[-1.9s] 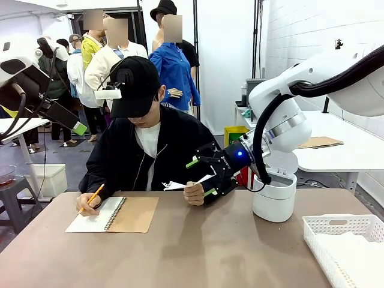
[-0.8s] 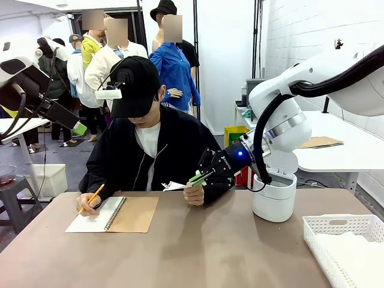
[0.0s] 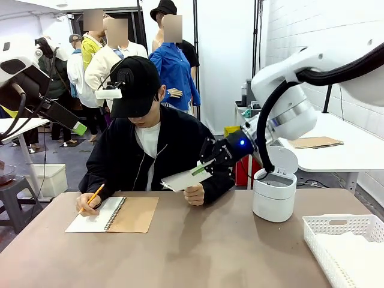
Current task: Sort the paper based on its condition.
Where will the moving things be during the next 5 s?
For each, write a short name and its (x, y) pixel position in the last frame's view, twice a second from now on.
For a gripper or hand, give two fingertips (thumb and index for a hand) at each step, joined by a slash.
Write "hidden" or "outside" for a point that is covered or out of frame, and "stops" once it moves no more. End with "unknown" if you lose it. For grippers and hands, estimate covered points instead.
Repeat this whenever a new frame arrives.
torn white sheet of paper: (187, 178) (206, 157) (242, 145) (289, 142) (334, 153) (355, 175) (359, 196) (361, 214) (358, 230) (353, 238) (349, 241)
spiral notebook with brown cover: (115, 214) (117, 214) (128, 213) (142, 211) stops
orange pencil: (91, 199) (98, 202) (117, 204) (127, 200) (122, 200) (121, 201) (121, 200) (122, 200) (127, 199) (124, 198) (120, 198)
hand on the left: (85, 208)/(80, 211) (97, 210)/(92, 214) (124, 210)/(119, 217) (134, 205)/(131, 212) (128, 207)/(127, 212) (126, 208)/(125, 214) (126, 207)/(124, 213) (128, 206)/(126, 211) (133, 205)/(132, 210) (130, 204)/(129, 209) (126, 204)/(124, 209)
hand on the right: (189, 184)/(185, 190) (187, 183)/(183, 190) (175, 188)/(174, 194) (156, 198)/(154, 203) (148, 205)/(141, 211) stops
robot's right gripper: (191, 175)/(191, 175) (205, 153)/(204, 153) (244, 141)/(243, 141) (289, 141)/(288, 141) (346, 154)/(345, 154) (354, 160)/(354, 160) (360, 175)/(360, 175) outside (369, 239)/(369, 239) (362, 240)/(362, 240) (350, 244)/(350, 244)

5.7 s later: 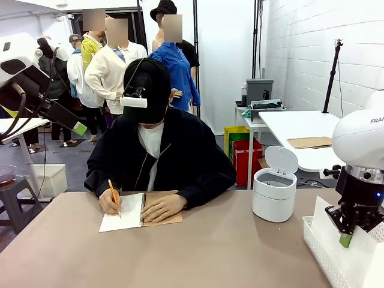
torn white sheet of paper: (344, 246) (350, 248) (356, 260) stops
hand on the left: (120, 205)/(117, 210) (125, 203)/(123, 208) (123, 202)/(121, 207) (127, 202)/(126, 207) (127, 203)/(125, 209) (126, 205)/(124, 210) (127, 205)/(126, 210) (124, 203)/(123, 208) (122, 201)/(120, 206) (119, 199)/(116, 203) (114, 203)/(111, 207)
robot's right gripper: (347, 247)/(346, 246) (365, 243)/(345, 242) outside/(352, 221) outside/(352, 202) (379, 199)/(348, 198) (353, 179)/(330, 183) (290, 141)/(273, 146) (247, 116)/(232, 122) (223, 104)/(209, 113) (219, 107)/(206, 117) (219, 106)/(206, 116)

